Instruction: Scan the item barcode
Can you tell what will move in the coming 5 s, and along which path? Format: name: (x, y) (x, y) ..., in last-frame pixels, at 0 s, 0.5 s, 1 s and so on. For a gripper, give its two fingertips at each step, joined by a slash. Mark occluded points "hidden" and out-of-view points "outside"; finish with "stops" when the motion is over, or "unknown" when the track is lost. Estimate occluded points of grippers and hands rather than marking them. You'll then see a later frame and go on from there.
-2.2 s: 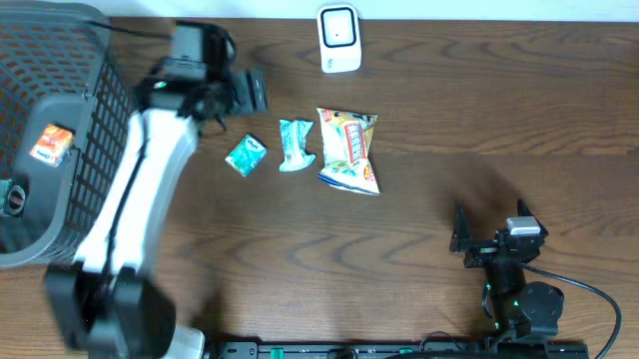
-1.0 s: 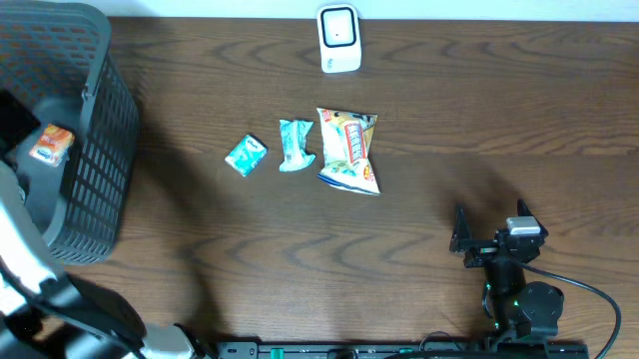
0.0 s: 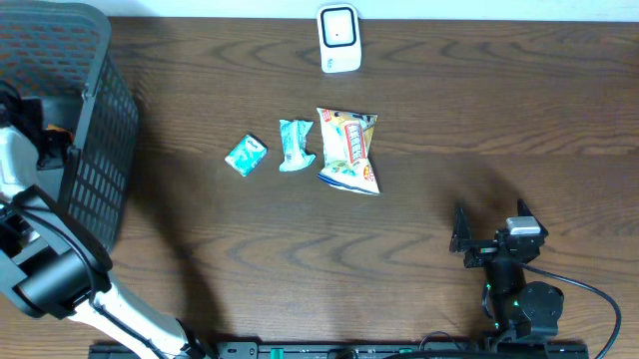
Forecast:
small orange packet: (52, 145) hidden hidden hidden hidden hidden (64, 4) (222, 58) hidden (275, 113) (275, 113)
robot's left gripper: (12, 159)/(62, 155) (31, 147)/(80, 148) (44, 146)/(87, 148) (45, 144)/(81, 146) (60, 148)/(63, 148) outside (84, 12)/(86, 10) (238, 75)/(240, 74) (265, 101)/(269, 100) (257, 113)/(286, 107) (130, 11)/outside

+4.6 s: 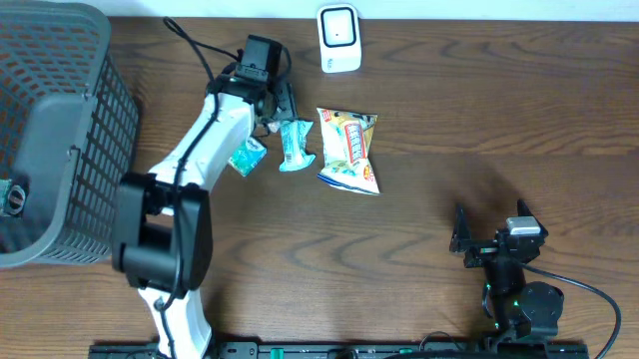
dark packet with round label: (12, 198) hidden (12, 198) hidden hidden hidden hidden hidden (216, 65) (246, 114) (267, 149)
robot's left gripper: (255, 108)/(285, 101) (58, 12)/outside outside outside/(9, 174) outside/(38, 183) outside/(25, 196) (9, 199)/(16, 197) outside (117, 36)/(122, 32) (261, 115)/(267, 113) (241, 142)/(281, 133)

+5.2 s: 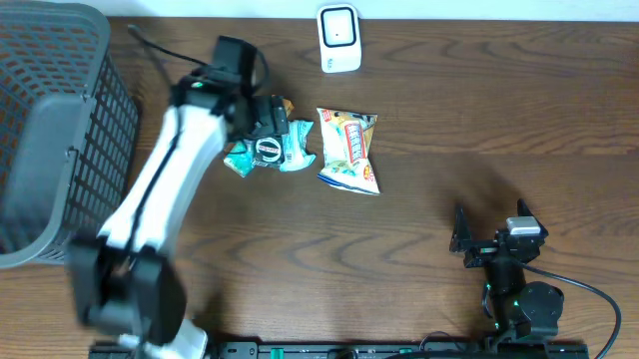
white and yellow snack bag: (348, 152) (348, 152) (348, 152) (348, 152) (348, 152) (348, 152) (356, 154) (368, 158) (378, 162) (378, 163) (381, 171)
robot's left gripper: (230, 130)/(277, 120) (147, 191)/(210, 176) (100, 241)/(160, 209) (93, 155)/(150, 117) (21, 177)/(47, 118) (26, 178)/(49, 119) stops
robot's right gripper: (460, 205)/(515, 201) (460, 205)/(515, 201) (420, 235)/(446, 207) (435, 216)/(467, 183) (397, 169)/(428, 163) (369, 135)/(399, 130) (353, 138)/(354, 138) (376, 163)/(379, 163) (390, 130)/(421, 129) (381, 145)/(395, 145) (379, 167)/(393, 166)

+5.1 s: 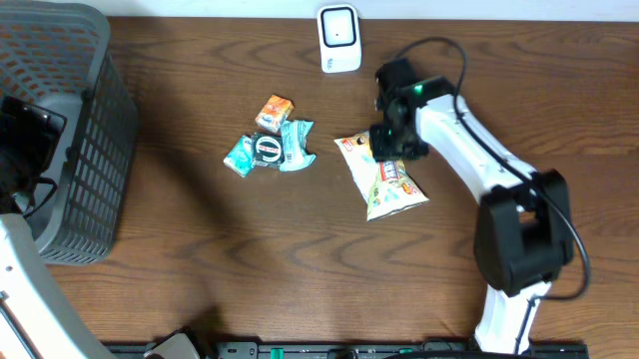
white and yellow snack bag: (381, 173) (381, 173) (395, 186) (397, 187) (399, 187) (394, 182) (385, 174) (379, 169) stops
robot's right gripper: (377, 156)/(394, 155) (385, 179)/(386, 179) (416, 183)/(422, 183) (372, 176)/(391, 176) (369, 159)/(416, 158) (394, 217)/(426, 214) (338, 161)/(368, 165) (383, 166)/(396, 167) (373, 196)/(418, 198) (385, 163)/(385, 163) (375, 194)/(416, 195)

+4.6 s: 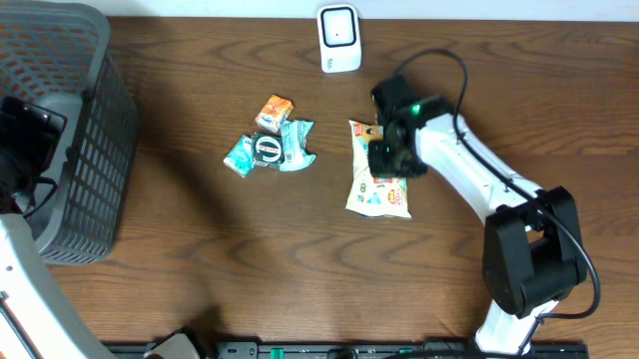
robot's right gripper: (385, 173)/(388, 173) (380, 198)/(419, 198) (387, 163)/(387, 163) (371, 192)/(413, 190) (378, 138)/(379, 138) (356, 157)/(398, 153) (385, 168)/(406, 166) (351, 197)/(387, 192) (379, 143)/(408, 143) (354, 200)/(385, 197) (344, 164)/(387, 158)

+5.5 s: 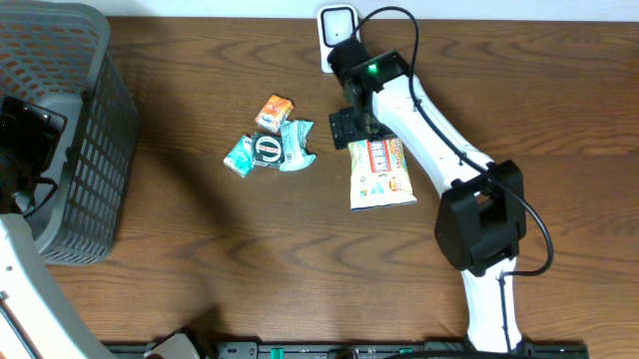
white and yellow snack bag: (376, 161) (376, 161) (382, 148) (354, 141) (346, 154) (339, 166) (344, 160) (369, 130) (387, 120) (393, 137) (400, 155)
robot's right gripper: (345, 142)/(391, 133) (343, 165)/(385, 152) (379, 154)/(379, 154) (364, 126)/(364, 126) (388, 159)/(392, 161) (326, 146)/(370, 138) (329, 178)/(360, 167) (355, 155)/(355, 155) (376, 152)/(380, 155) (449, 147)/(466, 160) (394, 154)/(399, 154)

